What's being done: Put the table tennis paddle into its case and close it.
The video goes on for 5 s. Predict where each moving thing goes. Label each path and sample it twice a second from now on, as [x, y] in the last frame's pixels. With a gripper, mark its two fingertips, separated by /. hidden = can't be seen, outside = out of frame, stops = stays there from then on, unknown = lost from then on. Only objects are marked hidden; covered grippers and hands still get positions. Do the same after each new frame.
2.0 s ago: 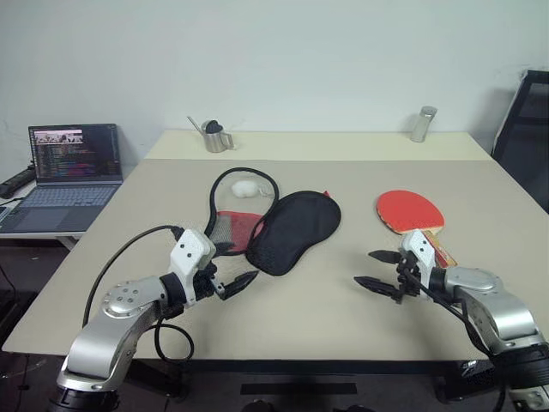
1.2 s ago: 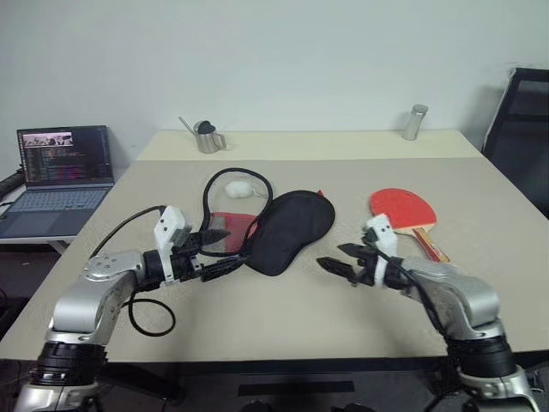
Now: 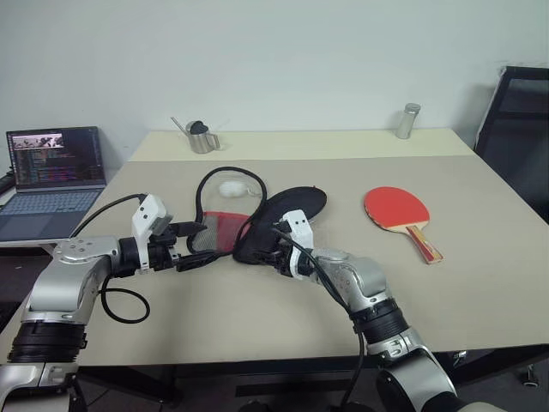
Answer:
red table tennis paddle: [401, 215] [401, 215] [403, 215] [404, 215] [403, 215] [403, 215] [403, 215] [401, 214] [402, 213] [409, 212] [358, 199]
red and black paddle case: [256, 218] [264, 222] [286, 240] [300, 250] [305, 253] [304, 254] [304, 254] [303, 254] stops
white plush zipper charm: [233, 189] [233, 190] [249, 198] [257, 206] [259, 210] [257, 211] [257, 211] [255, 211] stops
left gripper: [208, 227]/[222, 253] [221, 224]/[236, 253] [232, 233]/[243, 263] [241, 235]/[250, 267] [253, 236]/[260, 269] [255, 237]/[262, 270] [259, 234]/[266, 267] [266, 231]/[273, 264] [265, 231]/[272, 264] [262, 233]/[269, 266] [260, 233]/[267, 267]
right gripper: [260, 250]/[253, 256] [290, 260]/[287, 264] [330, 278]/[327, 282] [350, 287]/[348, 290] [360, 282]/[358, 286] [362, 278]/[353, 285] [403, 253]/[379, 264] [424, 226]/[401, 236] [420, 227]/[401, 236] [424, 227]/[412, 233] [375, 220]/[365, 226]

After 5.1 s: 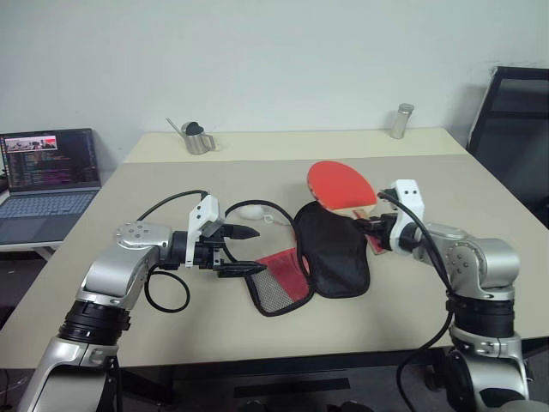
red table tennis paddle: [345, 196] [331, 220] [333, 227] [332, 232] [332, 235] [332, 236] [331, 236] [335, 237] stops
red and black paddle case: [298, 254] [297, 254] [297, 254] [298, 254] [298, 254] [298, 254] [297, 254] [300, 254] [317, 246] [333, 243] [337, 245]
left gripper: [260, 233]/[267, 267] [260, 233]/[267, 266] [260, 234]/[267, 266] [261, 234]/[268, 267] [258, 235]/[266, 267] [243, 239]/[252, 269] [227, 242]/[238, 271] [220, 240]/[234, 265] [263, 213]/[275, 240] [308, 203]/[320, 231] [306, 207]/[318, 236]
right gripper: [362, 219]/[353, 224] [346, 243]/[335, 247] [345, 249]/[335, 253] [345, 255]/[335, 260] [347, 255]/[335, 263] [352, 239]/[340, 261] [358, 222]/[345, 258] [359, 220]/[346, 256] [385, 226]/[370, 259] [419, 225]/[399, 256] [415, 226]/[393, 249]

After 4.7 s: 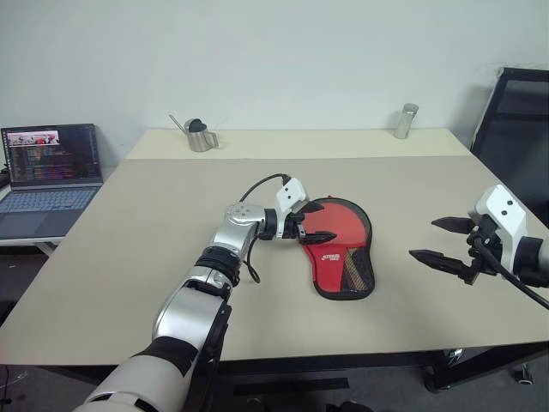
red table tennis paddle: [337, 237] [336, 237] [335, 237] [331, 236] [325, 236] [315, 246] [302, 261] [290, 276] stops
red and black paddle case: [337, 245] [336, 245] [335, 245] [331, 245] [325, 244] [315, 255] [301, 272] [288, 289] [290, 290] stops
left gripper: [324, 207]/[337, 235] [290, 207]/[302, 236] [265, 206]/[276, 237] [266, 205]/[277, 235] [260, 219]/[270, 251] [257, 233]/[263, 267] [255, 244]/[259, 281] [254, 254]/[255, 294] [252, 243]/[258, 280] [229, 217]/[247, 243] [225, 207]/[248, 221]
right gripper: [431, 222]/[408, 251] [402, 229]/[379, 246] [379, 238]/[356, 246] [368, 246]/[347, 253] [351, 249]/[340, 255] [335, 263]/[329, 268] [321, 281]/[316, 287] [307, 300]/[302, 306] [320, 286]/[303, 302] [305, 261]/[284, 284] [292, 255]/[271, 280]

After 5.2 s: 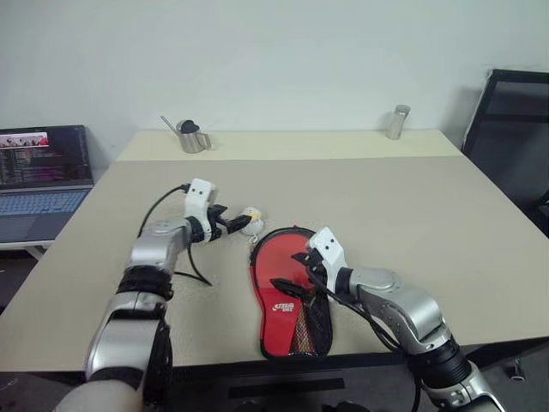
white plush zipper charm: [251, 221] [250, 221] [258, 214] [267, 206] [271, 198] hidden [361, 217] [364, 232] [350, 242] [352, 243] [357, 244]
left gripper: [228, 208]/[252, 217] [243, 222]/[264, 232] [251, 215]/[268, 223] [259, 207]/[272, 214] [273, 199]/[280, 205] [312, 204]/[316, 212] [359, 215]/[359, 227] [360, 224]/[361, 240] [327, 207]/[338, 238] [287, 188]/[299, 216] [279, 241]/[283, 271]
right gripper: [291, 257]/[269, 281] [290, 257]/[269, 281] [290, 257]/[269, 281] [290, 258]/[269, 281] [293, 262]/[272, 284] [297, 273]/[276, 296] [297, 276]/[276, 299] [295, 276]/[273, 299] [290, 276]/[269, 300] [292, 273]/[272, 302] [313, 256]/[301, 291]

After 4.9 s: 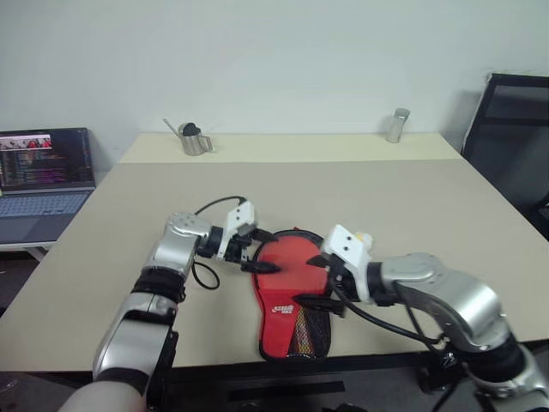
white plush zipper charm: [358, 244] [353, 244] [351, 244] [353, 244] [362, 260] [369, 300] [372, 351] [367, 382] [355, 389] [336, 385] [317, 387]
left gripper: [278, 239]/[281, 269] [285, 252]/[288, 282] [285, 253]/[289, 283] [290, 253]/[292, 283] [299, 257]/[301, 287] [307, 259]/[309, 290] [313, 261]/[316, 290] [321, 262]/[324, 292] [325, 263]/[327, 293] [318, 262]/[319, 293] [312, 262]/[314, 294]
right gripper: [305, 262]/[292, 298] [345, 232]/[339, 262] [348, 233]/[344, 255] [350, 239]/[349, 251] [360, 256]/[359, 266] [371, 294]/[368, 306] [377, 345]/[374, 359] [372, 377]/[368, 392] [361, 384]/[356, 399] [339, 342]/[337, 378] [328, 295]/[328, 340]

